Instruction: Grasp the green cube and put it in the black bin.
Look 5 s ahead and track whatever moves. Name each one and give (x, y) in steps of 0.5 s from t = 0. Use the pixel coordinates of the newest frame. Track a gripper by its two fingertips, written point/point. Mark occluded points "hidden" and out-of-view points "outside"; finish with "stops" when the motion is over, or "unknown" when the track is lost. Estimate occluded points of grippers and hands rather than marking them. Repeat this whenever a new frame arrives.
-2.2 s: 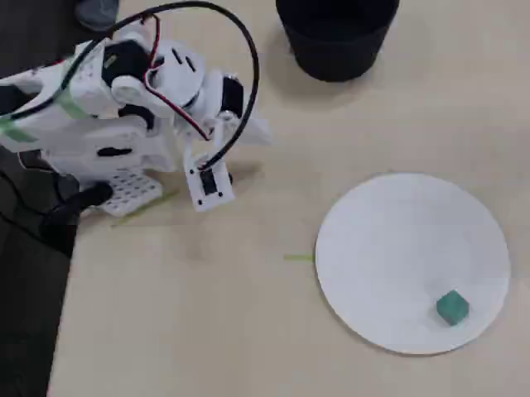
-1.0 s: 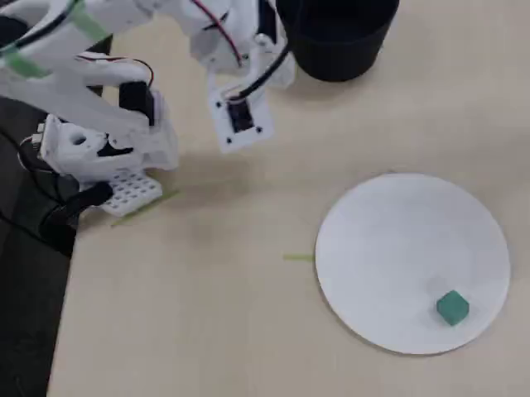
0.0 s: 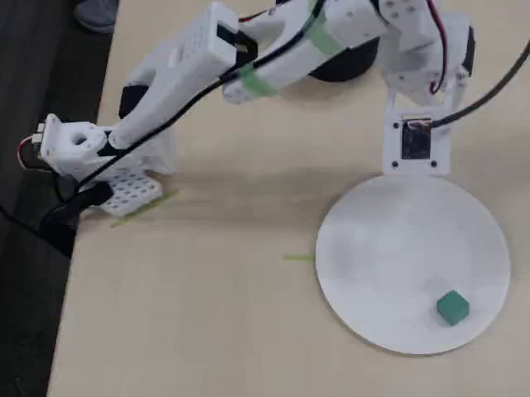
green cube: (452, 308) (452, 308) (452, 308) (452, 308) (452, 308) (452, 308) (452, 308) (452, 308) (451, 310) (450, 309) (454, 200)
white robot gripper: (445, 89)/(453, 86) (460, 212)/(470, 208) (450, 250)/(485, 229) (437, 280)/(479, 261) (433, 299)/(472, 285) (431, 310)/(468, 300) (433, 310)/(470, 301) (434, 310)/(471, 302) (436, 317)/(468, 309) (434, 316)/(466, 307) (437, 205)/(474, 195)

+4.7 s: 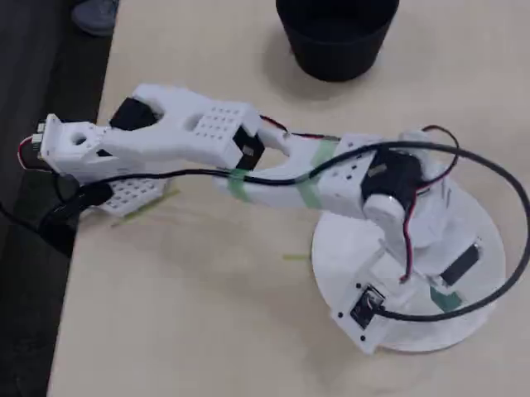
green cube: (446, 296) (460, 136) hidden hidden hidden (335, 27) (334, 33) stops
white robot gripper: (430, 302)/(463, 294) (441, 141)/(482, 130) outside outside outside outside (315, 72)/(320, 65) (296, 96)/(300, 90) (273, 130)/(275, 124) (274, 142)/(277, 136) (274, 151)/(277, 146)

